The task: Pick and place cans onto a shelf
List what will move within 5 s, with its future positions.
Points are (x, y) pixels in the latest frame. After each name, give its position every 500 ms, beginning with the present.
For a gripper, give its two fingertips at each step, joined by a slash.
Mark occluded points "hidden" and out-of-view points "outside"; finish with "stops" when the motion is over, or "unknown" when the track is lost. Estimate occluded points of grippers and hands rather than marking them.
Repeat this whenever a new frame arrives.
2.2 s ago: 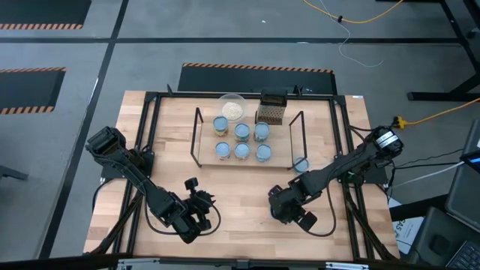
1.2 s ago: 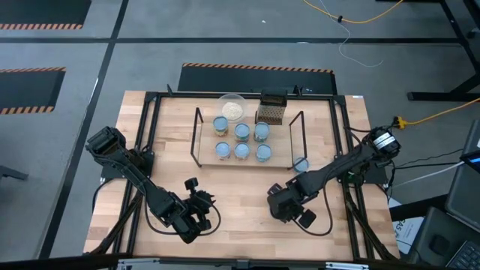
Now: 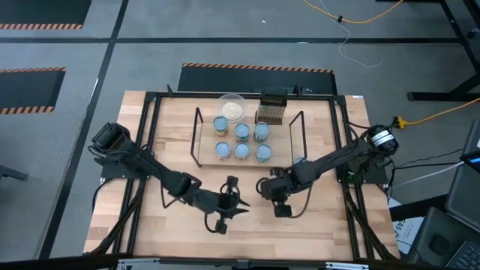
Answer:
robot's right gripper: (271, 197)/(271, 197) (271, 200)/(271, 199) (271, 201)/(271, 199) (266, 198)/(265, 192) (257, 185)/(257, 180) (256, 188)/(256, 183) (256, 186)/(256, 186) (281, 205)/(280, 205) (282, 204)/(281, 203) (284, 205)/(281, 202) (278, 206)/(277, 202)

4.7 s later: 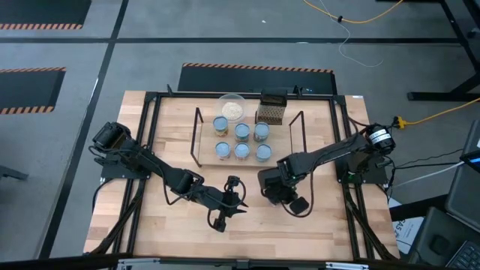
orange-labelled can with silver lid: hidden hidden hidden hidden hidden hidden hidden (283, 175) (281, 154) (281, 139) hidden
robot's left gripper: (248, 207)/(247, 211) (248, 207)/(247, 211) (248, 207)/(247, 211) (248, 207)/(247, 211) (248, 207)/(247, 211) (248, 207)/(247, 211) (254, 208)/(253, 212) (259, 197)/(258, 202) stops
robot's right gripper: (284, 204)/(282, 201) (279, 208)/(278, 204) (274, 201)/(274, 195) (274, 204)/(273, 198) (274, 206)/(274, 199) (274, 206)/(274, 200) (273, 202)/(273, 202) (286, 193)/(286, 193) (287, 159)/(287, 159) (287, 139)/(287, 139) (284, 140)/(284, 140)

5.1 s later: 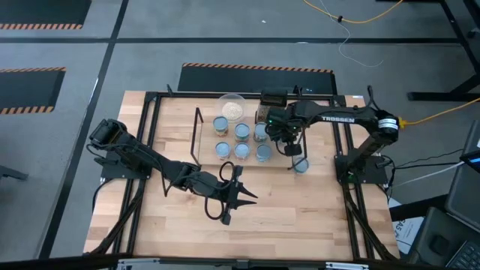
robot's left gripper: (258, 198)/(257, 202) (258, 198)/(257, 202) (258, 198)/(257, 203) (258, 198)/(257, 203) (258, 198)/(257, 203) (258, 198)/(257, 203) (258, 198)/(257, 203) (253, 193)/(252, 197) (234, 188)/(233, 192) (224, 184)/(223, 188) (224, 184)/(223, 188)
robot's right gripper: (284, 140)/(284, 140) (283, 140)/(283, 139) (283, 140)/(282, 138) (283, 141)/(282, 139) (282, 140)/(282, 138) (282, 141)/(281, 137) (282, 143)/(280, 135) (285, 147)/(284, 139) (310, 170)/(308, 161) (317, 189)/(315, 181) (312, 182)/(312, 174)

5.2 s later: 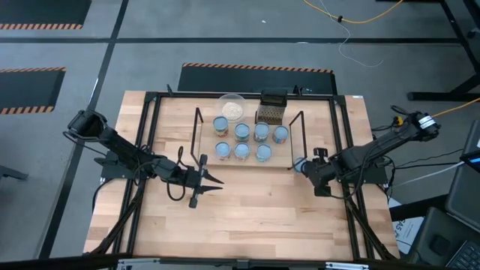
teal can with silver lid: (300, 166) (300, 166) (300, 166) (300, 167) (300, 174) (297, 191) (282, 180) (277, 164) hidden hidden hidden
robot's right gripper: (310, 178)/(310, 170) (306, 178)/(307, 170) (304, 175)/(305, 167) (304, 174)/(305, 169) (304, 176)/(304, 175) (303, 196)/(303, 195) (283, 189)/(283, 187) (279, 170)/(279, 169) (279, 165)/(279, 164) stops

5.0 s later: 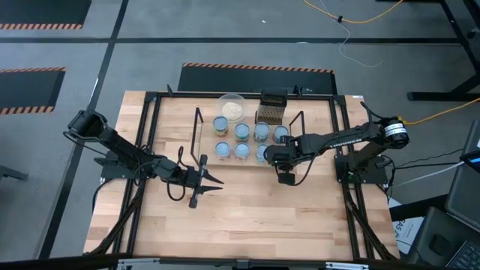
robot's left gripper: (224, 184)/(223, 188) (224, 184)/(223, 188) (224, 184)/(223, 188) (224, 184)/(223, 188) (223, 151)/(223, 156) (197, 135)/(197, 139) (175, 134)/(175, 138) (186, 144)/(186, 147) (191, 147)/(191, 151) stops
robot's right gripper: (279, 164)/(279, 161) (280, 162)/(280, 159) (292, 150)/(292, 146) (316, 141)/(316, 137) (323, 139)/(323, 135) (323, 139)/(323, 135) (323, 139)/(323, 135) (323, 139)/(323, 135) (323, 138)/(323, 134) (303, 145)/(303, 141) (312, 144)/(312, 141)

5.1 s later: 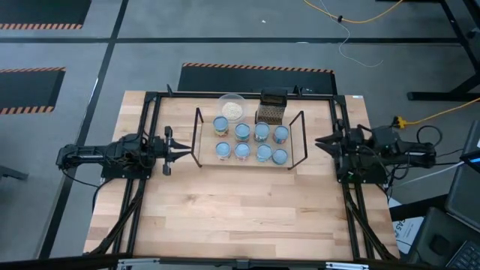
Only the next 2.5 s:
robot's right gripper: (315, 144)/(315, 140) (305, 150)/(305, 146) (301, 153)/(301, 150) stops

